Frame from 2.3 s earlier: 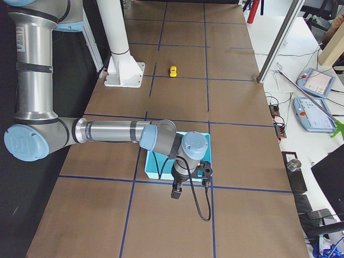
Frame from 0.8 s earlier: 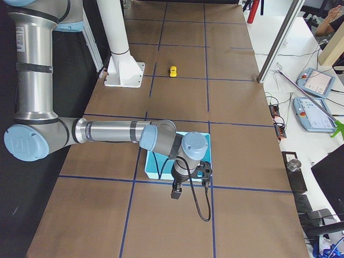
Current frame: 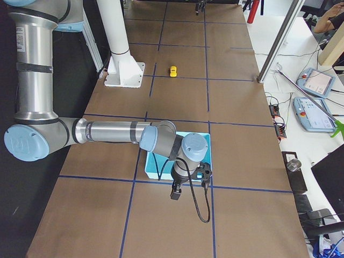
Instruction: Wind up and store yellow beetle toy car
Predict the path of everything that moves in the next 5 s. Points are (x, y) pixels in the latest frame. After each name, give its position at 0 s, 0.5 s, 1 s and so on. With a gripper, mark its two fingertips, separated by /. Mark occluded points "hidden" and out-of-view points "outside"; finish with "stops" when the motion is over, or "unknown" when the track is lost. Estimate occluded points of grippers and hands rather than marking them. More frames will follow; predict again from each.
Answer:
robot's left gripper: (206, 16)/(201, 20) (207, 30)/(201, 32) (207, 40)/(198, 42) (200, 55)/(189, 56) (193, 64)/(181, 65) (186, 67)/(174, 67) (184, 71)/(172, 72) (185, 73)/(173, 73) (182, 75)/(170, 75) (182, 76)/(171, 75) (183, 75)/(177, 75)

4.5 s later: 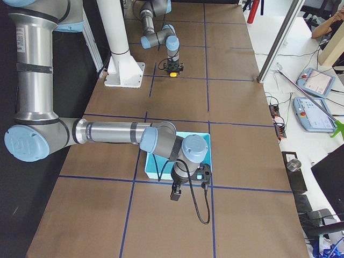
yellow beetle toy car: (173, 71) (177, 70) (184, 72) (185, 74) (185, 76) (185, 76) (185, 77) (185, 76) (185, 74) (184, 72) (184, 70)
robot's left gripper: (182, 76)/(171, 75) (183, 75)/(177, 75) (191, 75)/(185, 75) (190, 80)/(183, 80) (190, 81)/(183, 81) (191, 82)/(184, 82) (191, 82)/(185, 82) (191, 81)/(184, 81) (190, 79)/(184, 79) (190, 78)/(184, 77) (190, 75)/(183, 75)

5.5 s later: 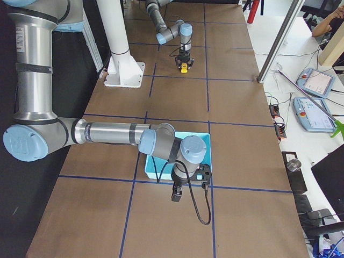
yellow beetle toy car: (184, 68) (184, 81) (183, 95) (182, 112) (181, 130) stops
robot's left gripper: (190, 74)/(184, 73) (191, 73)/(182, 72) (192, 72)/(181, 71) (192, 72)/(181, 71) (192, 72)/(181, 71) (198, 65)/(187, 65) (210, 56)/(199, 57) (217, 49)/(205, 52) (220, 35)/(210, 39) (212, 16)/(204, 21) (206, 3)/(202, 8)
robot's right gripper: (176, 177)/(174, 197) (176, 177)/(174, 197) (177, 177)/(174, 197) (177, 177)/(175, 197) (178, 176)/(175, 196) (178, 176)/(176, 196) (181, 168)/(181, 188) (186, 148)/(187, 167) (187, 130)/(192, 148) (187, 116)/(197, 130) (185, 115)/(198, 122)

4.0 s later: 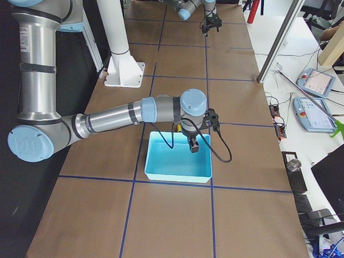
yellow beetle toy car: (181, 130) (181, 130) (181, 130) (181, 130) (181, 130) (181, 130) (180, 128) (178, 124) (176, 121) (169, 135) (166, 145)
robot's left gripper: (220, 35)/(210, 39) (212, 16)/(204, 21) (206, 3)/(202, 8) outside/(199, 3) outside/(196, 1) stops
robot's right gripper: (187, 130)/(192, 148) (187, 116)/(197, 130) (185, 115)/(198, 122) (180, 120)/(195, 123) (174, 125)/(189, 128) (173, 128)/(187, 131) (173, 130)/(186, 132) (176, 129)/(184, 130) (173, 121)/(180, 122) (163, 127)/(170, 128) (162, 148)/(170, 149)

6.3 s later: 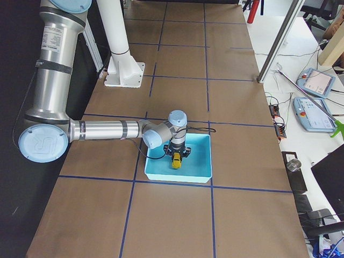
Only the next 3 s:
robot's right gripper: (173, 159)/(181, 160) (172, 157)/(184, 158) (171, 147)/(187, 149) (172, 145)/(187, 155) (177, 155)/(182, 173) (178, 160)/(175, 180) (177, 164)/(173, 185)

